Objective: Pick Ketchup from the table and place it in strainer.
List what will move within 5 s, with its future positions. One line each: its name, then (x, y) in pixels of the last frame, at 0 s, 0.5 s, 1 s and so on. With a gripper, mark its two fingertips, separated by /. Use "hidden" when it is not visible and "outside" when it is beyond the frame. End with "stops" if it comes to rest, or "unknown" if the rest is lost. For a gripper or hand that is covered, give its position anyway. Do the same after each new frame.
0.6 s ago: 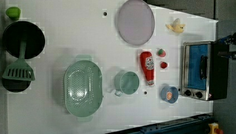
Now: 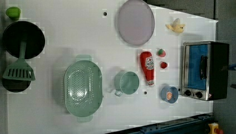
red ketchup bottle: (147, 67) (147, 67) (147, 67) (147, 67) (150, 68) (162, 70) (175, 73) (172, 67) (135, 80) (119, 84) (104, 88)
black robot gripper: (222, 68)/(229, 67) (191, 68)/(195, 66) (162, 67)/(164, 66) (153, 63)/(155, 63) (146, 67)/(150, 66) (157, 69)/(162, 68) (168, 71)/(173, 71) (164, 65)/(169, 66) (127, 78)/(133, 80) (116, 78)/(122, 79) (105, 78)/(110, 79)

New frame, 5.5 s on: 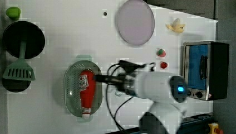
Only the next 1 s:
black robot gripper: (93, 78)/(99, 78) (146, 74)/(146, 67) (199, 71)/(193, 55)

